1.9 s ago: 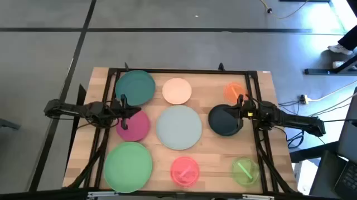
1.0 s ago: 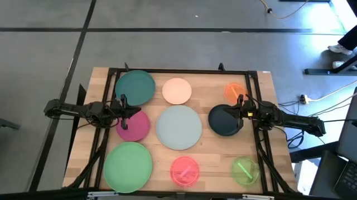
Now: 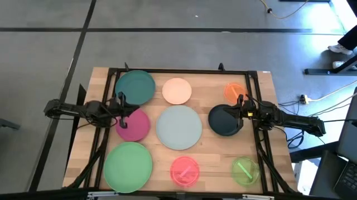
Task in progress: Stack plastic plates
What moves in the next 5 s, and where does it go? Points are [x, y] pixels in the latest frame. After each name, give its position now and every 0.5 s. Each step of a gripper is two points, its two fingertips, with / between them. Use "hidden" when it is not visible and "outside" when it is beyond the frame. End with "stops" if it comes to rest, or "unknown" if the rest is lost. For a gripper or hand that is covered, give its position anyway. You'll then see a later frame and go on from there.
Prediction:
teal plate: [135, 88] [135, 88] [135, 88] [135, 88] [135, 88] [135, 88] [135, 88] [135, 88] [135, 88] [136, 88] [148, 92]
robot's left gripper: [140, 106]/[140, 106] [137, 107]/[137, 107] [141, 106]/[141, 106] [150, 107]/[150, 107] [161, 104]/[161, 104] [158, 86]/[162, 91] [151, 85]/[157, 91] [148, 95]/[154, 99] [148, 97]/[152, 100] [150, 98]/[150, 98] [158, 100]/[159, 100]
robot's right gripper: [223, 109]/[223, 109] [223, 109]/[223, 109] [228, 98]/[228, 98] [227, 103]/[227, 103] [228, 103]/[228, 103] [232, 96]/[232, 96] [241, 87]/[241, 87] stops

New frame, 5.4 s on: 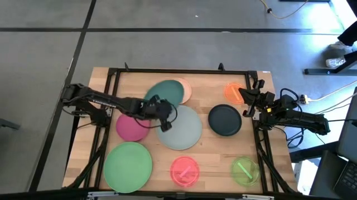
teal plate: [163, 97] [177, 112] [180, 120] stops
robot's left gripper: [172, 113]/[172, 113] [178, 130]/[178, 131] [181, 138]/[180, 138] [179, 139]/[179, 142] [178, 139]/[178, 143] [159, 141]/[159, 144] [150, 144]/[150, 147] [148, 144]/[149, 147] [149, 143]/[149, 147] [147, 146]/[147, 150] [145, 147]/[144, 151]

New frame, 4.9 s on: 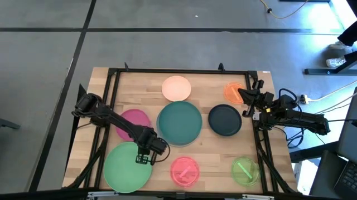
large green plate: [128, 167] [127, 169] [137, 174] [145, 172] [152, 167] [168, 141] [178, 121] [180, 120] [181, 121] [180, 123] [180, 124]
robot's left gripper: [147, 147]/[146, 150] [145, 149]/[144, 152] [145, 151]/[145, 151] [144, 151]/[144, 151] [149, 142]/[149, 142] [157, 119]/[157, 119] [162, 102]/[162, 102] [166, 104]/[166, 104] [167, 106]/[168, 106] [170, 103]/[172, 107] [178, 121]/[179, 124]
robot's right gripper: [238, 89]/[238, 89] [238, 89]/[238, 89] [238, 89]/[238, 89] [238, 89]/[238, 89] [238, 89]/[238, 89] [238, 89]/[238, 89] [238, 89]/[238, 89] [238, 89]/[238, 89] [238, 89]/[238, 89] [237, 90]/[237, 90] [219, 94]/[219, 94]

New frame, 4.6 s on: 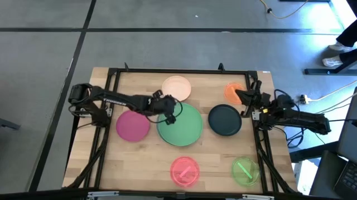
dark navy plate: [225, 120] [225, 120] [225, 120] [225, 120] [225, 120] [225, 120] [225, 120] [225, 118] [221, 114] [216, 110] [211, 104]
robot's left gripper: [172, 104]/[174, 108] [177, 120]/[177, 124] [174, 129]/[174, 133] [175, 122]/[175, 126] [175, 119]/[176, 122] stops
robot's right gripper: [235, 91]/[235, 91] [216, 96]/[216, 96] [213, 111]/[213, 111] [215, 119]/[215, 116] [218, 124]/[220, 117] [219, 125]/[221, 119] [217, 131]/[217, 125] [215, 133]/[216, 126] [215, 131]/[216, 128] [215, 125]/[215, 125] [210, 120]/[210, 120]

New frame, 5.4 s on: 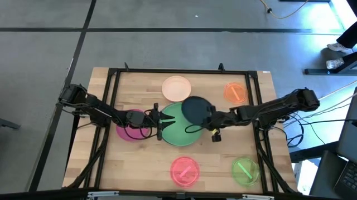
dark navy plate: [197, 111] [187, 119] [184, 122] stops
robot's left gripper: [175, 118]/[176, 121] [175, 118]/[176, 121] [175, 118]/[176, 121] [175, 118]/[176, 121] [174, 120]/[175, 123] [165, 120]/[166, 124] [150, 123]/[152, 126] [150, 128]/[152, 130] [150, 127]/[152, 129] [146, 126]/[149, 129] [145, 127]/[148, 129]
robot's right gripper: [200, 126]/[200, 126] [193, 132]/[193, 132] [191, 138]/[191, 138] [189, 139]/[188, 136] [201, 138]/[199, 134] [217, 130]/[216, 126] [220, 128]/[218, 124] stops

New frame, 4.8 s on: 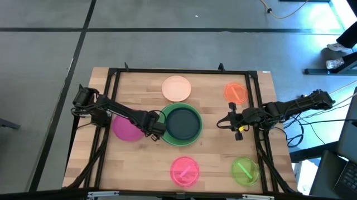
magenta plate: [129, 125] [130, 125] [131, 121] [139, 113] [153, 105] [188, 122] [182, 121] stops
robot's left gripper: [147, 127]/[149, 129] [144, 127]/[146, 129] [144, 126]/[147, 128] [142, 125]/[142, 125] [155, 121]/[155, 121] [180, 136]/[180, 136] [175, 135]/[175, 135] [175, 133]/[174, 135] [176, 129]/[176, 132] [179, 99]/[180, 102] [170, 83]/[172, 85]

